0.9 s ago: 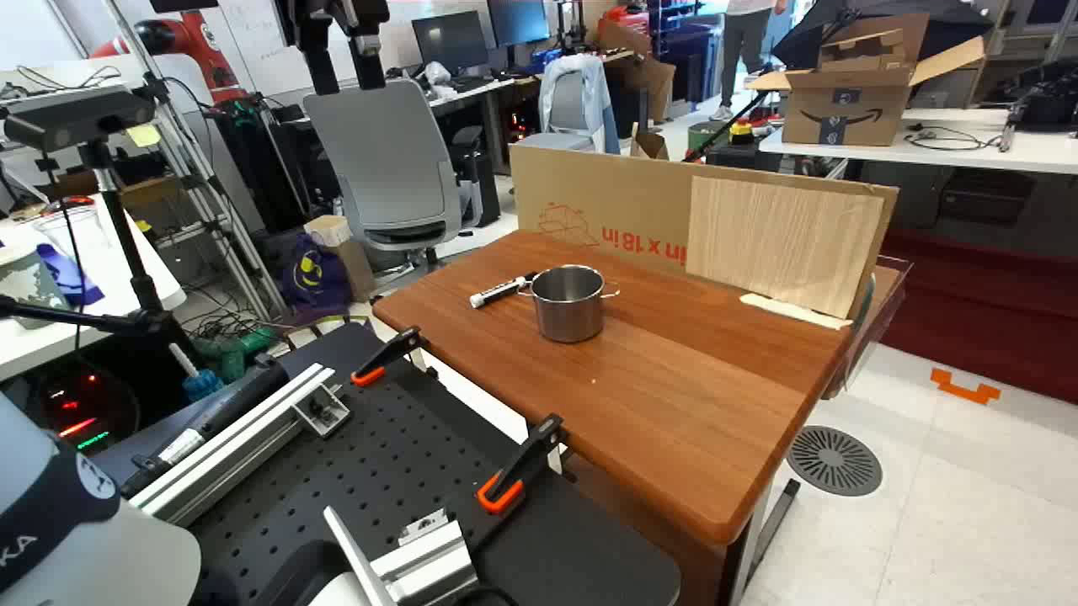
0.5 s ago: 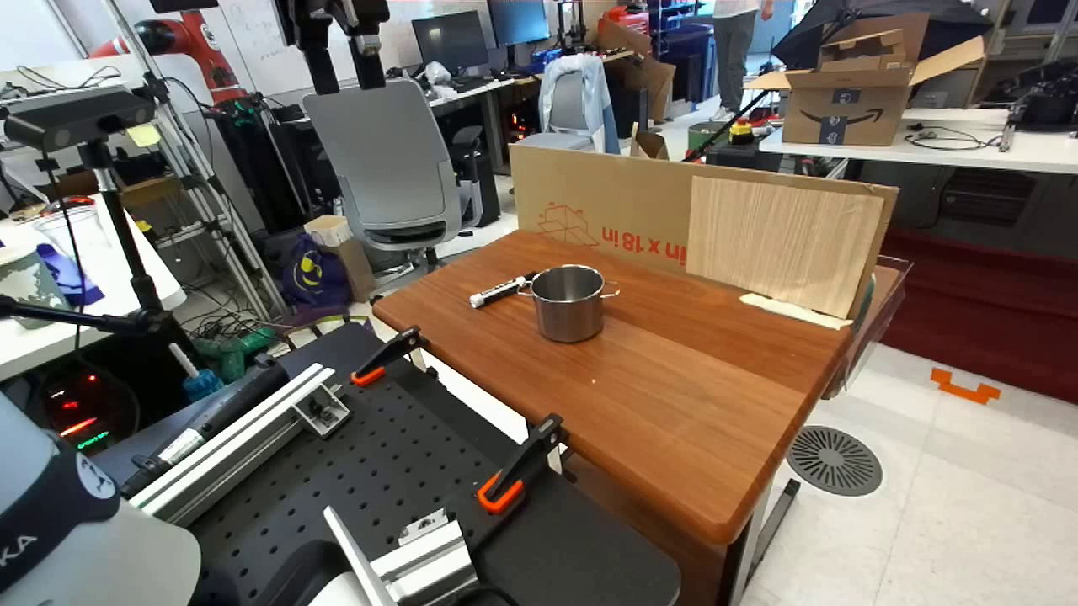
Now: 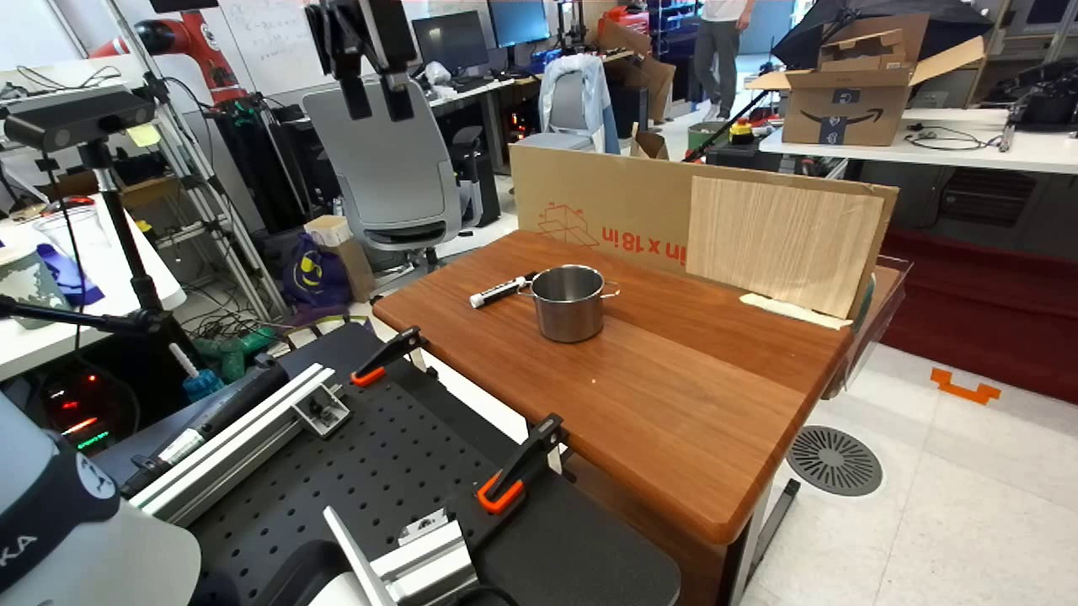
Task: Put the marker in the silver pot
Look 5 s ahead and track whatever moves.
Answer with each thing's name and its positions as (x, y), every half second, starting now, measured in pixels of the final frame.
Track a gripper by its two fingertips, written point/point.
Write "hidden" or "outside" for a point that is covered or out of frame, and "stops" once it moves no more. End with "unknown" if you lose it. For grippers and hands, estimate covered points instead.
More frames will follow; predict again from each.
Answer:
black and white marker: (504, 290) (504, 290) (504, 290) (504, 290) (504, 290) (503, 289) (501, 282) (509, 253) (538, 223) (567, 212) (562, 242)
gripper: (402, 118)/(364, 118) (468, 198)/(433, 184) (502, 241)/(471, 221) (515, 270)/(491, 247) (522, 294)/(503, 271) (526, 293)/(515, 279) (522, 283)/(518, 279) (529, 248)/(525, 244) (558, 217)/(554, 213) (590, 202)/(586, 197) (585, 233)/(582, 228)

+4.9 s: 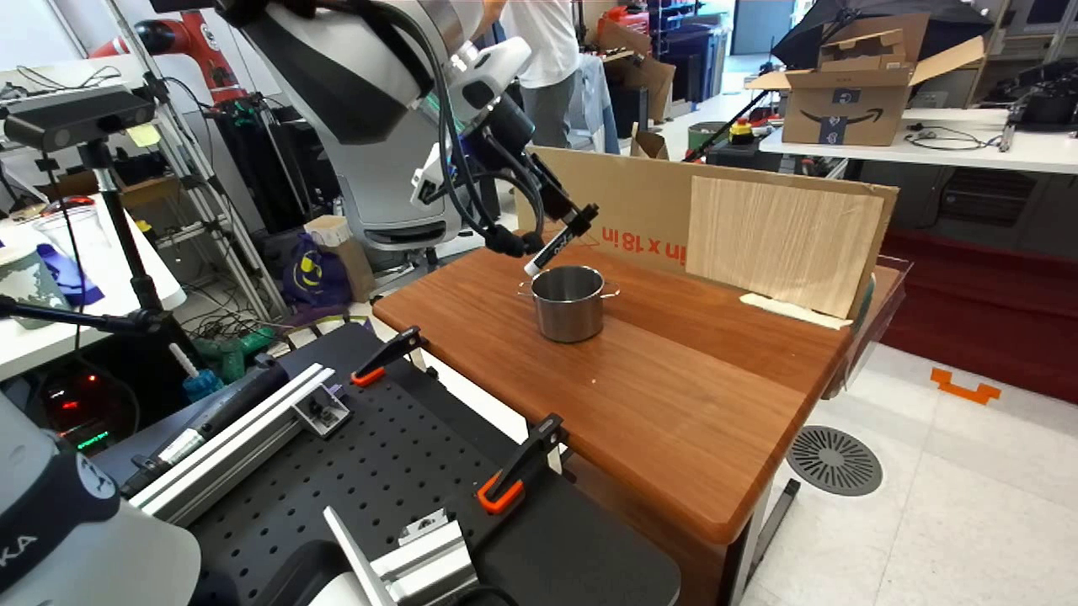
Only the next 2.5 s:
black and white marker: (561, 239) (567, 260) (576, 264) (589, 277) (581, 291) (575, 294)
gripper: (585, 228)/(582, 223) (591, 249)/(589, 244) (601, 252)/(599, 247) (615, 263)/(612, 258) (613, 277)/(610, 270) (609, 279)/(599, 260)

